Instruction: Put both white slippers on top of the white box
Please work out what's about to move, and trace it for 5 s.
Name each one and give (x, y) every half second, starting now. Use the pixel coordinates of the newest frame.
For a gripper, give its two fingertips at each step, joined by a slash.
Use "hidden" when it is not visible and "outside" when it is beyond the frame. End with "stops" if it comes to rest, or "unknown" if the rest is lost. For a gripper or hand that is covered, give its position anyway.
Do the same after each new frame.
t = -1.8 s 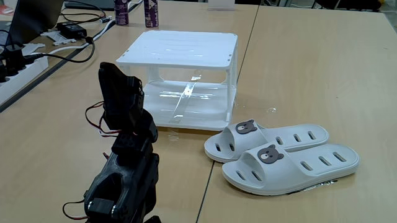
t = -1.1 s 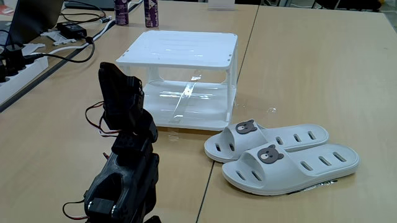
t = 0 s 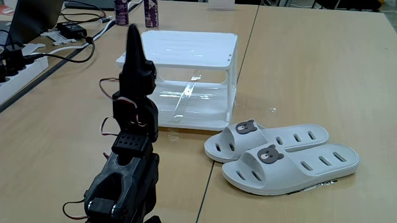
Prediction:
white slipper with bear emblem: (265, 141) (265, 141) (265, 141) (265, 141) (265, 141) (265, 141) (267, 140) (282, 134) (287, 132) (290, 122) (296, 78)
gripper: (134, 24)/(134, 24) (172, 53)/(172, 53) (189, 113)/(189, 113) (201, 126)/(201, 126) (222, 130)/(222, 130) (227, 118)/(221, 135) (249, 121)/(243, 136) (278, 113)/(273, 127) (279, 112)/(274, 125) (284, 115)/(283, 118) (292, 54)/(291, 54)

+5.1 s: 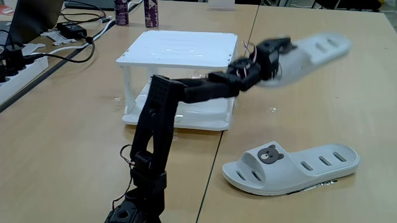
white slipper with bear emblem: (298, 60) (221, 4) (135, 8) (140, 21) (145, 34) (150, 40) stops
gripper: (290, 35)/(290, 36) outside outside (142, 6)/(142, 6) (150, 9)/(150, 13) (163, 20)/(161, 33) (163, 23)/(161, 36) (241, 68)/(237, 82) (224, 105)/(224, 105) (231, 146)/(231, 146) (240, 150)/(240, 150)

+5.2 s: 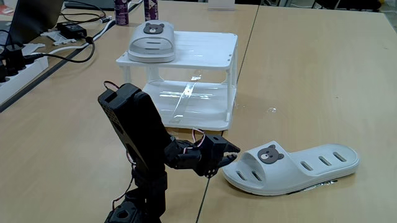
white slipper with bear emblem: (288, 168) (288, 168) (288, 168) (295, 148) (304, 123) (290, 82) (246, 27) (216, 16) (208, 24) (205, 34) (206, 39)
gripper: (240, 153)/(239, 154) (261, 147)/(255, 159) (274, 148)/(268, 159) (296, 146)/(291, 154) (306, 120)/(306, 121) (295, 45)/(295, 45) (230, 2)/(230, 2) outside (196, 1)/(196, 1) (199, 9)/(199, 9) (199, 14)/(197, 27)

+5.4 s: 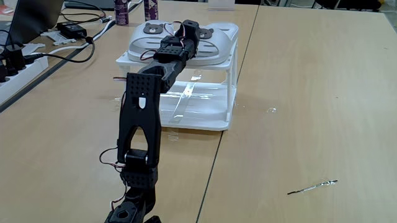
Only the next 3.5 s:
gripper: (197, 27)/(194, 41) (190, 22)/(188, 35) (173, 7)/(173, 7) outside (101, 20)/(101, 19) (111, 68)/(111, 68) stops

